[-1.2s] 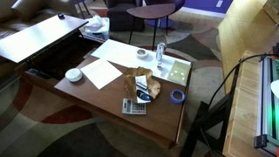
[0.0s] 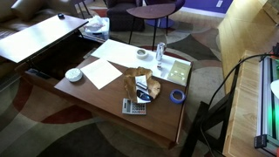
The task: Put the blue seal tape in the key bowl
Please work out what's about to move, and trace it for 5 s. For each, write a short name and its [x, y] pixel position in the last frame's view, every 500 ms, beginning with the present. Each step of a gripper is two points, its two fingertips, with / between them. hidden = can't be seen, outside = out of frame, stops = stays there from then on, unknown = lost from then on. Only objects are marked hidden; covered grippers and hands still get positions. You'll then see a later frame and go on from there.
gripper: outside/[175, 0] [173, 42]/[162, 49] [170, 49]/[160, 55] [168, 51]/[156, 56] [186, 67]/[175, 74] [192, 75]/[182, 81] [187, 77]/[177, 82] [190, 87]/[182, 91] [184, 92]/[179, 95] [181, 90]/[174, 93] [182, 90]/[175, 93]

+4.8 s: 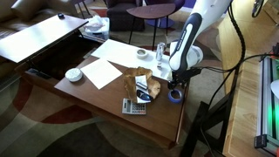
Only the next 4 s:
blue tape roll: [176, 96] [175, 92] [174, 87] [170, 83] [157, 77] [145, 71] [139, 70] [138, 73] [137, 75]
gripper: [182, 89]/[173, 93] [180, 92]/[177, 94] [180, 90]/[179, 91] [173, 80]/[171, 81] [160, 76]/[158, 76] [148, 70]/[147, 71] [146, 72]/[145, 72] [143, 74]/[141, 74] [144, 73]/[138, 72]

